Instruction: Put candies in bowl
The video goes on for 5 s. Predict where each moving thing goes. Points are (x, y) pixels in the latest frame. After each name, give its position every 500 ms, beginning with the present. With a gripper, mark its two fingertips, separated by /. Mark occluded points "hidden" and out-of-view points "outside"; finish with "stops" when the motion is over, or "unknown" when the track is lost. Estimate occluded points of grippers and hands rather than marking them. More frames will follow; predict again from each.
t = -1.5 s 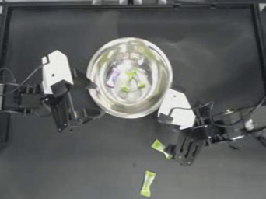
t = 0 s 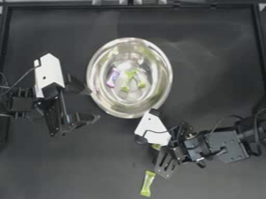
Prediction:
green wrapped candy: (161, 150) (160, 148) (157, 142) (145, 104) (140, 68) (137, 68) stops
left gripper: (92, 92)/(100, 117) (91, 93)/(99, 117) (89, 95)/(96, 118) (86, 96)/(94, 118) (86, 96)/(94, 118) (86, 96)/(93, 118) (86, 96)/(93, 119) (86, 99)/(92, 122) (85, 104)/(89, 130) stops
right gripper: (154, 158)/(160, 140) (156, 151)/(159, 145) (154, 144)/(157, 139) (142, 107)/(145, 101) (135, 72)/(138, 64) (129, 84)/(137, 65) (137, 119)/(141, 95) (155, 162)/(150, 137) (155, 192)/(145, 167) (155, 194)/(144, 172) (154, 194)/(144, 173)

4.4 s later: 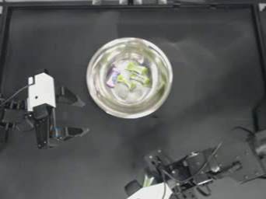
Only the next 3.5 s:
right gripper: (155, 194)/(144, 172) (154, 194)/(144, 173) (154, 193)/(144, 173) (154, 192)/(144, 174) (152, 190)/(144, 174) (151, 187)/(144, 175) (149, 185)/(146, 180) (149, 182)/(146, 177)

